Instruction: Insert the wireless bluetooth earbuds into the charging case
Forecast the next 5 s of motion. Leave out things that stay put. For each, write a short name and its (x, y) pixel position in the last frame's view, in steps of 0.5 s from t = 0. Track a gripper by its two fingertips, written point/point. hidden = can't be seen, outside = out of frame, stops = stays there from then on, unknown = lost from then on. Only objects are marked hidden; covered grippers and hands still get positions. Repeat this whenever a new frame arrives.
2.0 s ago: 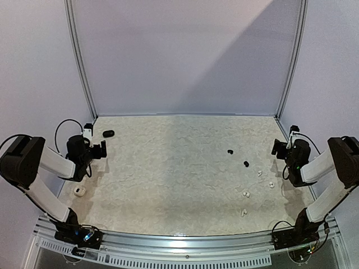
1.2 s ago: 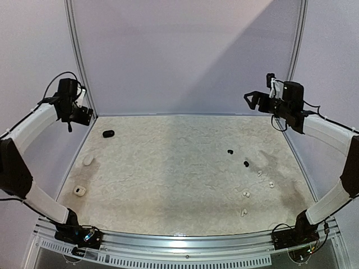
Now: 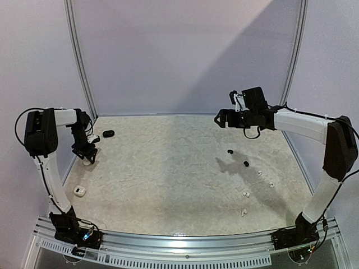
white oval charging case: (88, 160) (88, 160) (132, 116) (156, 114) (162, 112) (162, 110) (161, 111) (159, 111) (172, 101) (173, 83) (171, 86)
robot's left gripper: (83, 159)/(93, 163) (87, 159)/(92, 162) (129, 115)/(131, 122) (162, 110)/(162, 120) (161, 108)/(163, 118) (161, 106)/(162, 116) (160, 105)/(162, 114) (158, 99)/(162, 119) (137, 99)/(141, 114) (158, 93)/(157, 100) (163, 85)/(162, 92)
robot's right gripper: (215, 120)/(233, 121) (215, 117)/(233, 118) (199, 99)/(213, 103) (167, 105)/(175, 109) (162, 107)/(165, 109) (162, 106)/(165, 108) (161, 107)/(165, 110) (162, 110)/(165, 111) (178, 102)/(180, 101) (177, 85)/(177, 82) (175, 89)/(175, 86)

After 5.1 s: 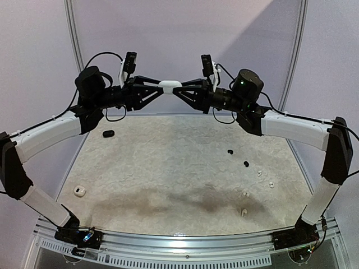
white oval charging case: (170, 87) (170, 86) (169, 91) (168, 102) (163, 92) (160, 72) (161, 68) (161, 68) (165, 82) (163, 101) (158, 110)
robot's left gripper: (163, 84)/(162, 91) (164, 87)/(163, 92) (165, 89)/(164, 95) (164, 102)/(163, 106) (160, 94)/(160, 98) (155, 71)/(156, 73) (156, 69)/(157, 71) (157, 69)/(158, 71) (153, 80)/(155, 90) (147, 107)/(145, 121) (151, 105)/(149, 118)
robot's right gripper: (174, 91)/(175, 88) (175, 88)/(175, 85) (173, 94)/(174, 90) (172, 106)/(172, 102) (171, 101)/(177, 89) (171, 76)/(175, 73) (168, 69)/(169, 67) (164, 70)/(164, 68) (162, 90)/(163, 88) (164, 103)/(166, 98) (158, 113)/(160, 108)

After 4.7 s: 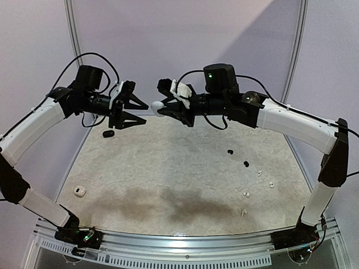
white oval charging case: (158, 109) (157, 110) (155, 110) (156, 107) (158, 95) (157, 91) (157, 96) (160, 103) (162, 110) stops
robot's left gripper: (148, 108)/(145, 122) (151, 104)/(150, 116) (153, 107)/(152, 113) (153, 106)/(153, 112) (153, 90)/(153, 94) (152, 87)/(152, 90) (151, 97)/(152, 108) (151, 112)/(150, 123) (155, 111)/(155, 119) (160, 112)/(158, 123) (160, 113)/(159, 119)
robot's right gripper: (159, 111)/(161, 105) (157, 113)/(159, 107) (155, 113)/(157, 108) (156, 122)/(160, 103) (161, 100)/(166, 88) (159, 97)/(160, 94) (161, 106)/(163, 102) (167, 117)/(168, 110) stops

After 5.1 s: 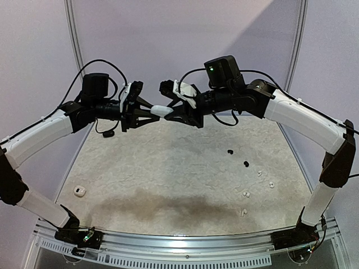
white oval charging case: (162, 112) (162, 113) (161, 118) (161, 121) (163, 124) stops
robot's left gripper: (160, 112)/(159, 118) (160, 113)/(159, 120) (158, 117)/(158, 123) (158, 123)/(157, 130) (160, 126)/(159, 131) (161, 128)/(161, 132) stops
robot's right gripper: (165, 118)/(166, 110) (162, 117)/(165, 104) (162, 119)/(165, 106) (162, 117)/(166, 104) (164, 118)/(169, 105) (165, 107)/(171, 95) (229, 114)/(243, 115) (271, 166)/(279, 167) (274, 179)/(279, 179) (273, 184)/(277, 184) (266, 186)/(269, 187)

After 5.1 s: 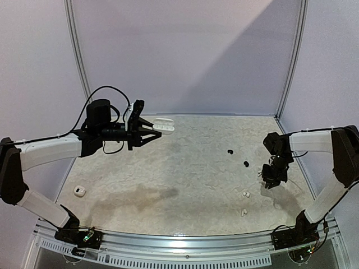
white oval charging case: (164, 126) (164, 127) (164, 129) (164, 131) stops
white earbud: (268, 186) (267, 185) (266, 183) hidden hidden hidden (214, 178) (214, 177) hidden hidden (169, 122)
robot's left gripper: (160, 130)/(160, 134) (160, 130)/(160, 135) (160, 133)/(160, 138) (160, 133)/(160, 139) (160, 135)/(160, 140) stops
robot's right gripper: (266, 186)/(268, 187) (266, 186)/(269, 186) (266, 182)/(267, 183) (239, 172)/(240, 172) (215, 181)/(217, 180) (213, 181)/(217, 179) (213, 178)/(218, 176) (213, 176)/(215, 175) (214, 173)/(215, 173) (198, 110)/(198, 110) (169, 126)/(169, 125)

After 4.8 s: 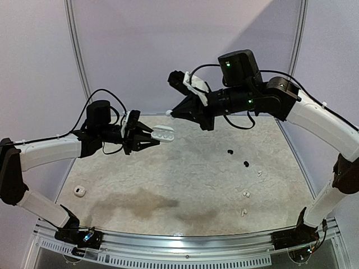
white earbud: (170, 114) (167, 130) (167, 133) (167, 134) (167, 131) (169, 129) (168, 130) (168, 132) (168, 133) stops
robot's left gripper: (160, 136)/(159, 142) (160, 136)/(159, 142) (160, 135)/(159, 141) (160, 135)/(160, 141) (161, 132)/(160, 138) (160, 130)/(160, 135) (160, 133)/(160, 137) (160, 134)/(160, 138) stops
robot's right gripper: (173, 114)/(173, 113) (170, 131)/(170, 130) (171, 133)/(171, 132) (170, 135)/(170, 132) (169, 135)/(170, 127) (179, 96)/(185, 86) (231, 147)/(241, 146) (245, 186)/(250, 184) (245, 187)/(250, 185) (246, 192)/(250, 191) (247, 195)/(251, 195)

